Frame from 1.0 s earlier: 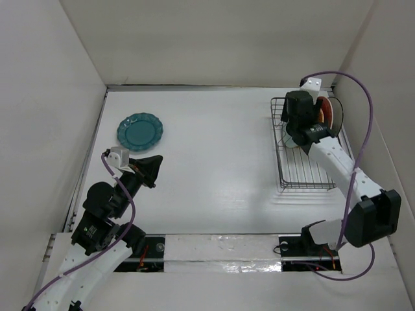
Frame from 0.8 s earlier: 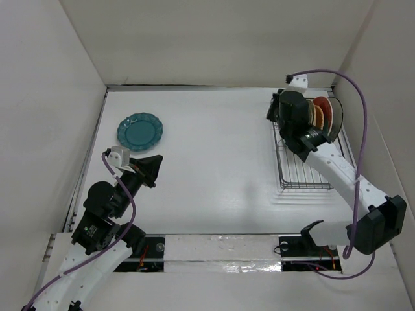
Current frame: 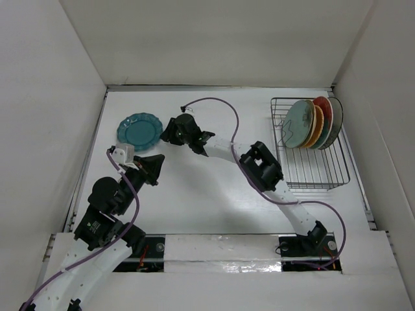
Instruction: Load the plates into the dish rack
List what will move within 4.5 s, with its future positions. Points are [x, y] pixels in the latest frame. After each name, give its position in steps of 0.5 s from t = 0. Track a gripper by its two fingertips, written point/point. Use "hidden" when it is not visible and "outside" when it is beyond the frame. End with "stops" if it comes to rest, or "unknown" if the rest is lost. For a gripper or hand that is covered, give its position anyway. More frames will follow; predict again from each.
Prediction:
teal scalloped plate: [140, 132] [140, 132] [140, 131] [193, 120] [252, 106] [298, 100] [294, 114] [289, 125] [290, 124] [292, 124]
robot's left gripper: [162, 154]/[164, 155] [163, 155]/[165, 156] [163, 155]/[164, 156] [161, 155]/[163, 156] [160, 156]/[162, 156] [160, 156]/[162, 156] [161, 156]/[162, 156] [161, 156]/[163, 156] [153, 153]/[169, 157] [136, 140]/[157, 143]
robot's right gripper: [161, 137]/[167, 138] [150, 136]/[156, 141] [156, 138]/[156, 138] [176, 133]/[176, 133] [283, 98]/[283, 98] [309, 104]/[309, 104] [304, 112]/[304, 112] [297, 125]/[298, 125] [272, 110]/[296, 114] [270, 126]/[290, 115]

